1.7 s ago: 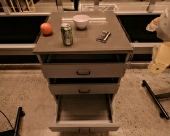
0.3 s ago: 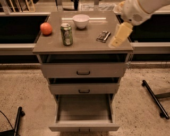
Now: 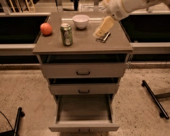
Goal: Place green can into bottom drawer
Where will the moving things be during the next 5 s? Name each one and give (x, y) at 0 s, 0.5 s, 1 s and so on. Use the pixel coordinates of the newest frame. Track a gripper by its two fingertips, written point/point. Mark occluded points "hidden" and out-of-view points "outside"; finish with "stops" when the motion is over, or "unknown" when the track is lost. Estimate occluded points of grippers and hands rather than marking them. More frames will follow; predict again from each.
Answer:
green can: (67, 35) (67, 35) (66, 35) (65, 35) (65, 36) (69, 42) (73, 48) (74, 54) (76, 64) (81, 78) (82, 88)
robot gripper: (95, 36)/(103, 4) (80, 36)/(86, 10) (71, 35)/(77, 15) (64, 35)/(70, 19) (58, 34)/(64, 24) (62, 41)/(65, 31) (66, 49)/(67, 38) (68, 56)/(67, 46) (69, 65)/(70, 55) (75, 79)/(77, 68) (76, 88)/(78, 78)

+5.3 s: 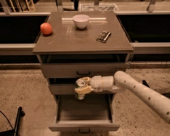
green can: (80, 90) (77, 105) (76, 110) (75, 111) (71, 112) (69, 113) (67, 114) (68, 113) stops
robot gripper: (75, 90)/(77, 81) (72, 106)/(74, 97) (71, 111)/(73, 102) (69, 113)/(71, 104) (66, 115)/(67, 106) (64, 117)/(65, 108) (62, 117)/(62, 109) (63, 116)/(64, 108) (65, 115)/(65, 107) stops

